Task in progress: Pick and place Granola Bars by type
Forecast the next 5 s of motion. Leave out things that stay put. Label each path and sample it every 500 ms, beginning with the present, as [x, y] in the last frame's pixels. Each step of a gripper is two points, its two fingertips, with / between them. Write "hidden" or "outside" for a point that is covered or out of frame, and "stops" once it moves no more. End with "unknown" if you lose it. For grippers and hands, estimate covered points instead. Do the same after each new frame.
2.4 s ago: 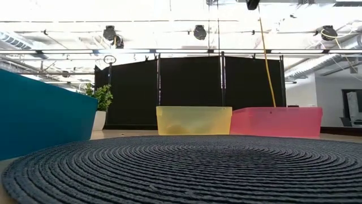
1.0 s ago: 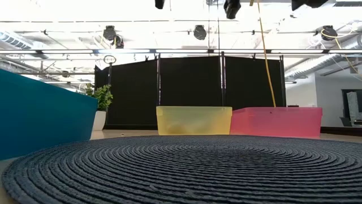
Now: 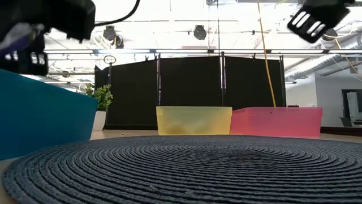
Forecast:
purple granola bar: [16, 40] hidden [14, 67] hidden hidden hidden hidden hidden hidden hidden hidden
blue granola bar: hidden hidden hidden hidden [279, 43] [267, 66] [275, 101] [279, 123] stops
robot's left gripper: outside outside [42, 69]/[38, 26] outside outside outside outside outside outside outside outside
robot's right gripper: outside outside outside outside [360, 34]/[357, 36] [271, 63]/[271, 63] [281, 97]/[282, 97] [287, 113]/[288, 113] [299, 49]/[297, 62] outside outside

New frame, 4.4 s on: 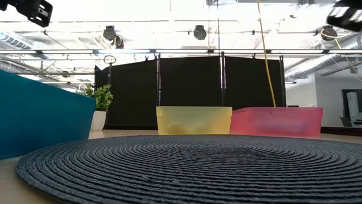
red and white granola bar: hidden hidden hidden hidden hidden [302, 91] [278, 100] hidden hidden hidden hidden
robot's right gripper: outside outside outside outside outside [289, 89]/[289, 89] [268, 110]/[268, 110] [266, 114]/[268, 114] [349, 34]/[340, 47] outside outside

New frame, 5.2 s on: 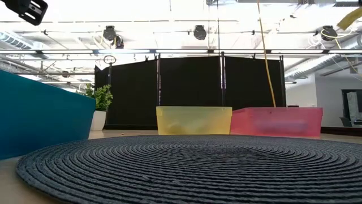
robot's right gripper: outside outside outside outside outside outside outside [301, 47]/[301, 47] [267, 93]/[267, 93] [282, 116]/[282, 116] [272, 110]/[270, 109]

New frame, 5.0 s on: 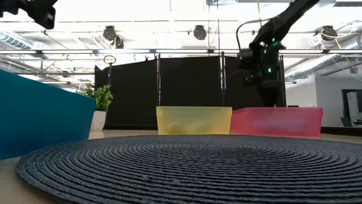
robot's left gripper: outside [69, 9]/outside [75, 15]/outside [75, 11]/outside [74, 10]/outside [75, 9]/outside [75, 10]/outside [74, 10]/outside [74, 10]/outside [76, 23]/[50, 2] [88, 37]/[73, 23]
robot's right gripper: [272, 110]/[270, 109] [246, 30]/[247, 41] outside outside outside outside outside outside/[298, 2] [312, 10]/[295, 27] [315, 36]/[298, 52] [314, 34]/[298, 50]

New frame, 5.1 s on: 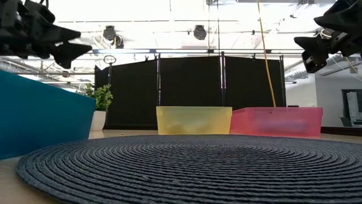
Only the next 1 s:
robot's left gripper: [91, 45]/[79, 32] [93, 57]/[86, 48] [93, 57]/[86, 50]

